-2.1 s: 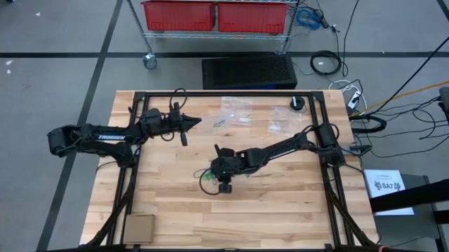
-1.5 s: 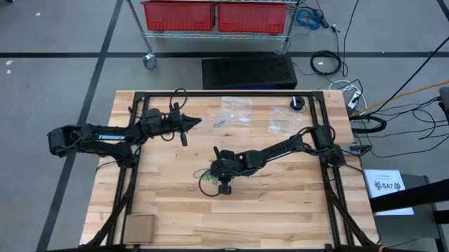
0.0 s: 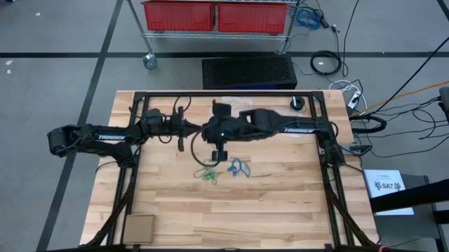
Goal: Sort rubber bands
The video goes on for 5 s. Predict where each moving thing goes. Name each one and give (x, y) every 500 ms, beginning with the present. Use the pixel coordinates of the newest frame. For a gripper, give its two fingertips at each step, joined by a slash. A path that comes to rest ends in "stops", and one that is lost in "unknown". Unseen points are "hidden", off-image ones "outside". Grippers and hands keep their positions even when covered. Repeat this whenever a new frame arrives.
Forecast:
robot's right gripper: (205, 133)/(205, 133) (209, 122)/(209, 122) (211, 121)/(211, 121) (212, 126)/(212, 126) (213, 129)/(213, 129) (214, 129)/(214, 129) (215, 128)/(215, 128) (215, 127)/(215, 127) (215, 126)/(215, 126) (214, 130)/(214, 130) (216, 135)/(216, 135)

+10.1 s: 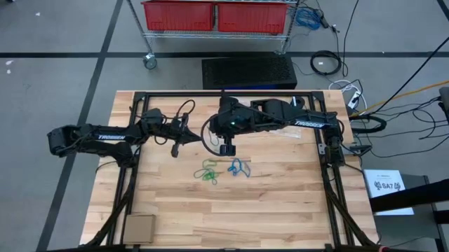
robot's left gripper: (201, 139)/(201, 139) (201, 140)/(201, 140) (201, 140)/(201, 140) (201, 139)/(201, 140) (201, 139)/(201, 139) (201, 140)/(201, 140) (201, 140)/(201, 140) (201, 140)/(201, 140) (202, 136)/(202, 136) (201, 133)/(201, 133) (199, 130)/(199, 130)
robot's right gripper: (211, 129)/(211, 129) (211, 128)/(211, 128) (212, 131)/(212, 131) (212, 134)/(212, 134) (212, 138)/(212, 138) (213, 139)/(213, 139) (214, 143)/(214, 143) (216, 144)/(216, 142) (225, 143)/(227, 134) (219, 178)/(219, 171) (208, 174)/(209, 168)

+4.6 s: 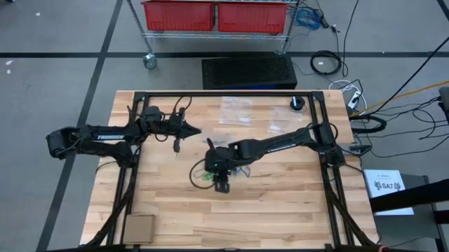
teal rubber band: (206, 175) (206, 175) (206, 175) (202, 170) (199, 165) hidden hidden hidden hidden hidden hidden
robot's right gripper: (212, 180)/(213, 173) (207, 173)/(209, 168) (208, 172)/(209, 168) (209, 170)/(209, 169) (201, 162)/(201, 161) (217, 135)/(217, 135) (221, 127)/(221, 127) (220, 126)/(220, 126) (220, 124)/(220, 124) (217, 133)/(217, 133) (211, 135)/(211, 135)

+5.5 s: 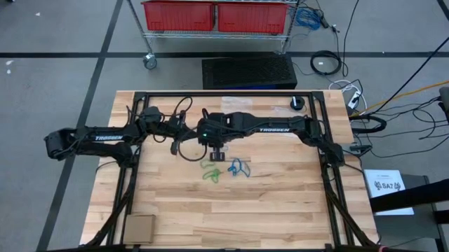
clear zip bag with teal bands: (215, 140) (214, 140) (208, 135) (194, 124) (192, 124) (194, 128) (191, 127) stops
empty clear zip bag: (236, 111) (236, 111) (236, 111) (236, 111) (236, 111) (236, 111) (236, 111) (236, 111) (236, 113) (235, 122) (234, 132)
teal rubber band: hidden hidden (209, 140) (196, 126) (193, 129) (195, 136) (193, 134) (193, 134) (193, 134) hidden hidden
teal rubber band: hidden hidden (209, 139) (197, 125) (196, 128) (198, 135) (196, 133) (196, 133) (196, 133) hidden hidden
teal rubber band: hidden hidden (206, 139) (194, 127) (190, 130) (192, 137) (190, 137) (190, 137) (190, 137) hidden hidden
robot's left gripper: (200, 136)/(200, 136) (200, 136)/(200, 136) (200, 127)/(200, 127) (195, 113)/(195, 113) (189, 114)/(189, 114) (184, 119)/(184, 119) (180, 112)/(184, 116) (183, 106)/(187, 111) (189, 111)/(192, 117) (204, 122)/(204, 129) (210, 132)/(209, 140)
robot's right gripper: (209, 141)/(209, 141) (210, 141)/(210, 134) (230, 129)/(230, 127) (235, 149)/(235, 149) (242, 150)/(242, 150) (243, 150)/(243, 150) (237, 134)/(238, 129) (235, 126)/(236, 121) (238, 127)/(238, 127) (236, 135)/(236, 135) (234, 137)/(234, 137)

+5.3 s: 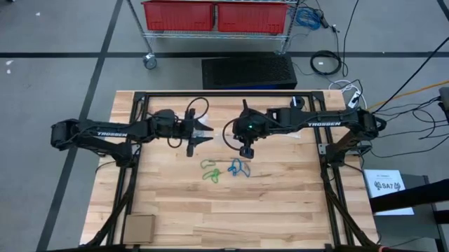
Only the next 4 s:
robot's left gripper: (213, 130)/(213, 138) (213, 133)/(213, 133) (213, 133)/(213, 133) (213, 132)/(213, 132) (213, 131)/(213, 131) (216, 136)/(216, 139) stops
robot's right gripper: (234, 138)/(234, 138) (235, 139)/(235, 139) (222, 137)/(223, 131) (216, 134)/(217, 128) (222, 134)/(222, 133) (223, 138)/(223, 138) (223, 141)/(223, 140) (223, 140)/(223, 140) (236, 143)/(236, 143)

